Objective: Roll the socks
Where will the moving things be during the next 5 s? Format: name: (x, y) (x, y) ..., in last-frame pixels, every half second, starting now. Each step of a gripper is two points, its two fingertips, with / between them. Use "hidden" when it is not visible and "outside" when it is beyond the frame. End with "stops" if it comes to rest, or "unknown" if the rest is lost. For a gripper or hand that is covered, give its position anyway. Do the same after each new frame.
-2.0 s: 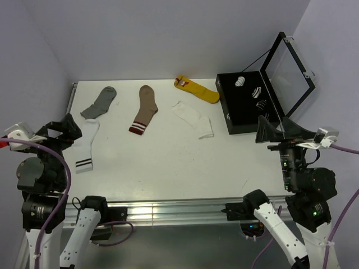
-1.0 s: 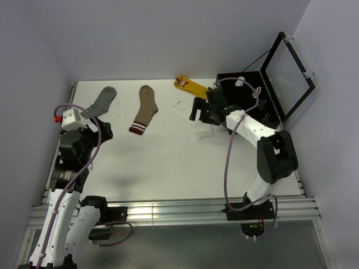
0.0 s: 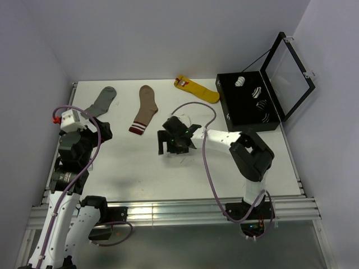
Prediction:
robot's left gripper: (89, 131)/(107, 123) (88, 131)/(107, 123) (89, 131)/(108, 123) (89, 131)/(108, 124) (90, 131)/(108, 124) (90, 131)/(108, 124) (90, 131)/(108, 124) (90, 131)/(108, 124) (92, 132)/(111, 124) (115, 138)/(130, 130) (140, 150)/(153, 142)
robot's right gripper: (161, 152)/(177, 152) (163, 128)/(178, 125) (168, 131)/(183, 129) (178, 127)/(192, 126) (170, 153)/(180, 147) (173, 162)/(180, 156) (172, 162)/(177, 157) (171, 162)/(174, 158) (172, 160)/(172, 160) (167, 160)/(167, 160) (169, 160)/(169, 160)

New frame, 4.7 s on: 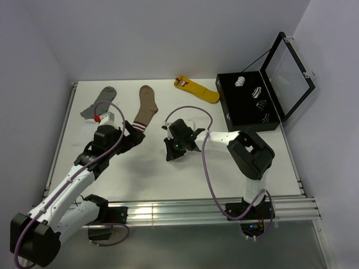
robot's left gripper: (130, 143)/(143, 135) (146, 153)/(158, 145) (155, 153)/(164, 146) (159, 153)/(166, 148) (162, 153)/(165, 151) (164, 152)/(164, 152) stops
robot's right gripper: (168, 160)/(168, 160) (170, 159)/(170, 159) (170, 159)/(170, 159) (170, 159)/(170, 159) (170, 159)/(170, 159) (170, 157)/(174, 157) (170, 156)/(176, 153) (169, 155)/(175, 151) (165, 157)/(171, 153) (168, 157)/(171, 155) (170, 156)/(170, 156)

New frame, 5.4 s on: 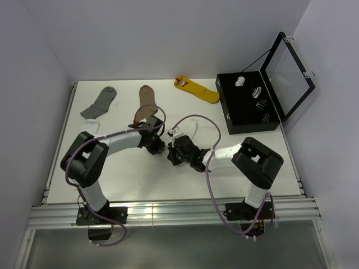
robot's left gripper: (160, 152)/(163, 149) (152, 158)/(160, 150) (157, 154)/(162, 150) (162, 152)/(165, 148) (163, 150)/(167, 146) (167, 148)/(168, 147) (168, 147)/(168, 147) (167, 147)/(167, 147) stops
robot's right gripper: (169, 156)/(169, 156) (171, 154)/(171, 154) (173, 154)/(173, 154) (173, 154)/(173, 154) (173, 155)/(173, 155) (172, 154)/(172, 154) (176, 152)/(180, 153) (174, 155)/(179, 153) (173, 153)/(178, 151) (175, 153)/(177, 152) (173, 152)/(178, 149)

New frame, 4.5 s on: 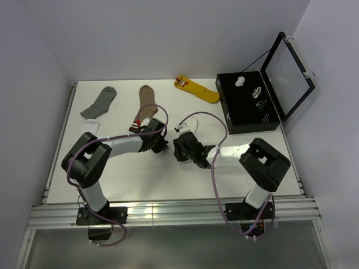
robot's left gripper: (166, 147)/(166, 147) (165, 148)/(165, 148) (164, 148)/(164, 148) (164, 148)/(164, 148) (164, 148)/(164, 148) (164, 148)/(164, 148) (163, 148)/(163, 148) (153, 154)/(162, 147) (155, 156)/(164, 149) (160, 156)/(168, 149) (166, 153)/(167, 152)
robot's right gripper: (175, 153)/(178, 152) (173, 152)/(178, 149) (169, 159)/(173, 155) (168, 159)/(173, 154) (168, 158)/(172, 154) (168, 156)/(174, 151) (172, 153)/(172, 153) (170, 155)/(170, 155) (173, 157)/(173, 157) stops

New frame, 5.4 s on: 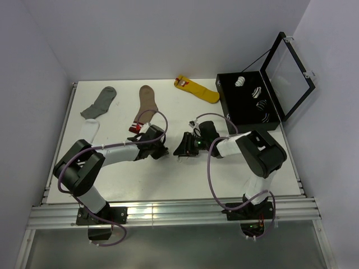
robot's left gripper: (167, 152)/(167, 152) (164, 153)/(164, 153) (165, 153)/(165, 153) (165, 152)/(165, 152) (165, 152)/(165, 152) (165, 152)/(165, 152) (166, 152)/(166, 152) (166, 151)/(166, 151) (166, 151)/(166, 151) (165, 151)/(165, 151) (157, 150)/(166, 144)
robot's right gripper: (174, 153)/(178, 154) (180, 142)/(184, 143) (184, 142)/(189, 142) (174, 162)/(182, 156) (169, 163)/(176, 155) (167, 160)/(174, 154) (169, 162)/(175, 156) (166, 161)/(173, 154) (167, 163)/(174, 157) (171, 159)/(172, 158) (172, 157)/(173, 157)

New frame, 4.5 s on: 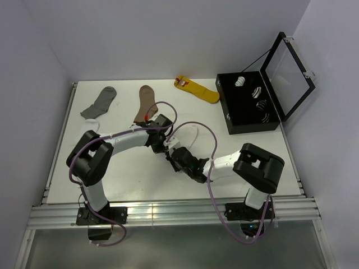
robot's left gripper: (165, 151)/(165, 151) (157, 150)/(166, 144) (158, 153)/(166, 146) (162, 153)/(170, 148) (167, 152)/(173, 147) (173, 148)/(173, 148) (171, 146)/(171, 146) (169, 148)/(169, 148) (168, 148)/(168, 148) (168, 148)/(168, 148) (158, 149)/(169, 146)
robot's right gripper: (171, 159)/(172, 158) (172, 157)/(173, 157) (178, 156)/(178, 156) (181, 155)/(181, 155) (181, 155)/(181, 155) (181, 155)/(181, 155) (181, 148)/(187, 146) (173, 157)/(180, 151) (171, 158)/(177, 152) (172, 159)/(175, 156) (171, 158)/(171, 158)

